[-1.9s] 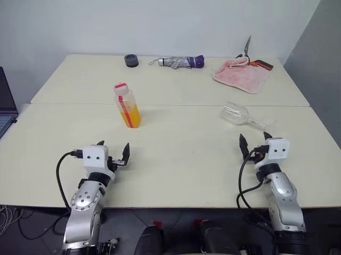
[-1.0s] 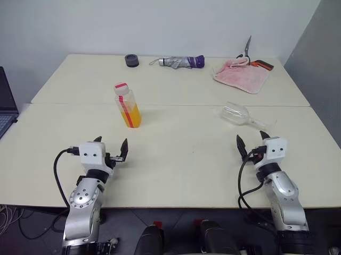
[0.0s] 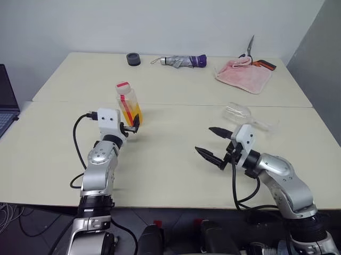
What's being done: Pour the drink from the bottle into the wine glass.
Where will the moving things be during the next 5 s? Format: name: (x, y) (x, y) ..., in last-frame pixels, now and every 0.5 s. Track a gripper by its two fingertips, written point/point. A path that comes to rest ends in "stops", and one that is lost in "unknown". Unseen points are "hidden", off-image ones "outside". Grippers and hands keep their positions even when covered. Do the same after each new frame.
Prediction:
clear bottle of orange drink: (130, 107) (130, 107) (130, 107) (130, 107) (130, 107) (131, 107) (157, 119) (183, 130) (197, 137) (199, 139) (201, 140)
bottle cap with red stripe: (124, 87) (124, 87) (124, 87) (124, 87) (124, 87) (126, 87) (155, 99) (184, 111) (200, 119) (202, 122) (205, 124)
left gripper: (113, 112)/(138, 114) (116, 105)/(140, 107) (118, 97)/(143, 98) (120, 96)/(144, 97) (119, 92)/(144, 94) (121, 91)/(137, 92) (155, 103)/(166, 108) (188, 114)/(195, 123) (205, 123)/(211, 134) (207, 125)/(213, 137) (210, 127)/(214, 140)
right gripper: (195, 147)/(208, 128) (189, 145)/(202, 126) (184, 145)/(197, 124) (184, 145)/(197, 124) (184, 145)/(197, 124) (184, 146)/(197, 125) (192, 143)/(206, 122) (199, 140)/(215, 119) (200, 133)/(216, 114) (197, 132)/(208, 115) (194, 130)/(199, 116)

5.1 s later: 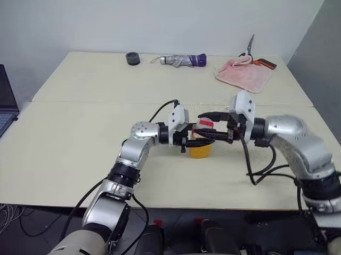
clear bottle of orange drink: (202, 140) (202, 137) (202, 133) (202, 132) (201, 133) (199, 131) (200, 129) (202, 129) (200, 131) stops
bottle cap with red stripe: (205, 125) (207, 120) (207, 116) (207, 115) (205, 116) (203, 113) (206, 112) (207, 112) (203, 116) (200, 112) (201, 113)
left gripper: (210, 127)/(215, 141) (210, 125)/(214, 138) (210, 121)/(214, 132) (210, 120)/(214, 131) (210, 121)/(214, 133) (209, 119)/(212, 131) (210, 116)/(214, 128) (211, 117)/(214, 129) (208, 120)/(212, 132) stops
right gripper: (194, 130)/(198, 116) (194, 128)/(203, 111) (192, 118)/(211, 106) (192, 116)/(210, 105) (194, 119)/(204, 106) (194, 121)/(206, 103) (189, 115)/(210, 103) (196, 112)/(210, 104) (194, 123)/(203, 108) (195, 130)/(208, 105) (189, 116)/(210, 96)

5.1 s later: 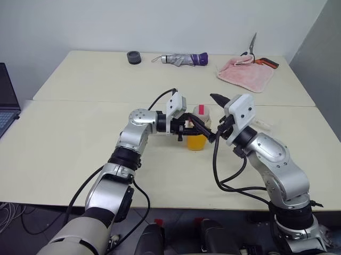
right gripper: (188, 113)/(210, 95) (191, 114)/(213, 96) (194, 116)/(216, 97) (195, 117)/(217, 98) (197, 117)/(219, 98) (200, 115)/(222, 97) (201, 121)/(222, 102) (202, 130)/(220, 109) (192, 128)/(210, 107) (183, 121)/(198, 104) (185, 114)/(194, 104)

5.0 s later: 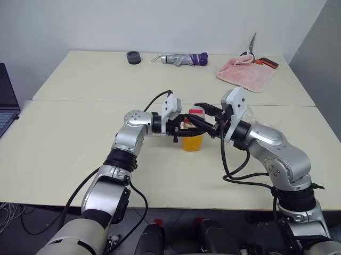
clear bottle of orange drink: (193, 131) (193, 131) (193, 131) (186, 127) (163, 116) (133, 106) (120, 102) stops
bottle cap with red stripe: (196, 114) (215, 118) (242, 131) (263, 157) (263, 160) stops
left gripper: (202, 118)/(206, 131) (202, 118)/(206, 130) (201, 118)/(206, 130) (193, 114)/(199, 125) (163, 103)/(173, 110) (127, 93)/(141, 96) (111, 91)/(129, 94) (107, 101)/(130, 104) (123, 117)/(144, 125) (162, 129)/(176, 146) (181, 128)/(192, 149)
right gripper: (185, 114)/(194, 104) (204, 118)/(214, 109) (232, 130)/(243, 122) (243, 150)/(259, 141) (202, 144)/(218, 126) (160, 138)/(172, 117) (151, 132)/(164, 111) (164, 135)/(178, 115) (199, 137)/(214, 118) (233, 130)/(249, 112) (249, 126)/(260, 113)

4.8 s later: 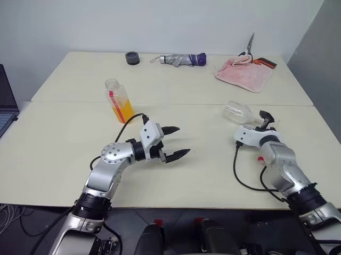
clear bottle of orange drink: (120, 102) (120, 102) (117, 103) (118, 102) (120, 102) (114, 104) (111, 105) (110, 105) (113, 104) (115, 103) (116, 103)
bottle cap with red stripe: (264, 161) (264, 161) (262, 160) (264, 161) (265, 161) (260, 159) (258, 157) (257, 157) (259, 158) stops
clear wine glass: (247, 116) (246, 115) (233, 107) (196, 98) (181, 104) (178, 109) (175, 110) (174, 110) (175, 111) (178, 111) (178, 111)
left gripper: (180, 129)/(190, 150) (183, 127)/(194, 148) (176, 125)/(188, 144) (155, 123)/(170, 140) (143, 123)/(159, 139) (139, 121)/(153, 138) (137, 118)/(151, 136) (139, 116)/(152, 134) (141, 116)/(154, 135) (138, 116)/(153, 134) (133, 113)/(151, 130)
right gripper: (246, 126)/(260, 111) (252, 124)/(259, 115) (237, 117)/(242, 113) (195, 113)/(200, 111) (177, 119)/(183, 118) (173, 122)/(180, 121) (170, 123)/(176, 122) (163, 131)/(178, 122) (166, 135)/(181, 124) (175, 145)/(188, 132) (185, 157)/(196, 140)

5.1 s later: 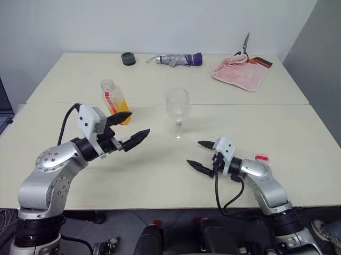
clear bottle of orange drink: (116, 103) (118, 102) (120, 102) (120, 101) (121, 101) (126, 99) (148, 89) (161, 83) (163, 79) (163, 74) (163, 69)
left gripper: (132, 113)/(150, 129) (118, 114)/(138, 126) (104, 111)/(125, 119) (102, 104)/(123, 110) (108, 96)/(127, 101) (118, 96)/(133, 99) (142, 86)/(155, 92) (159, 74)/(168, 86) (166, 67)/(170, 82) (166, 63)/(167, 78) (165, 59)/(165, 75)
right gripper: (186, 160)/(198, 142) (187, 161)/(198, 140) (187, 161)/(197, 137) (185, 159)/(196, 134) (183, 157)/(194, 131) (184, 149)/(197, 125) (191, 126)/(209, 105) (191, 125)/(209, 105) (195, 128)/(212, 108) stops

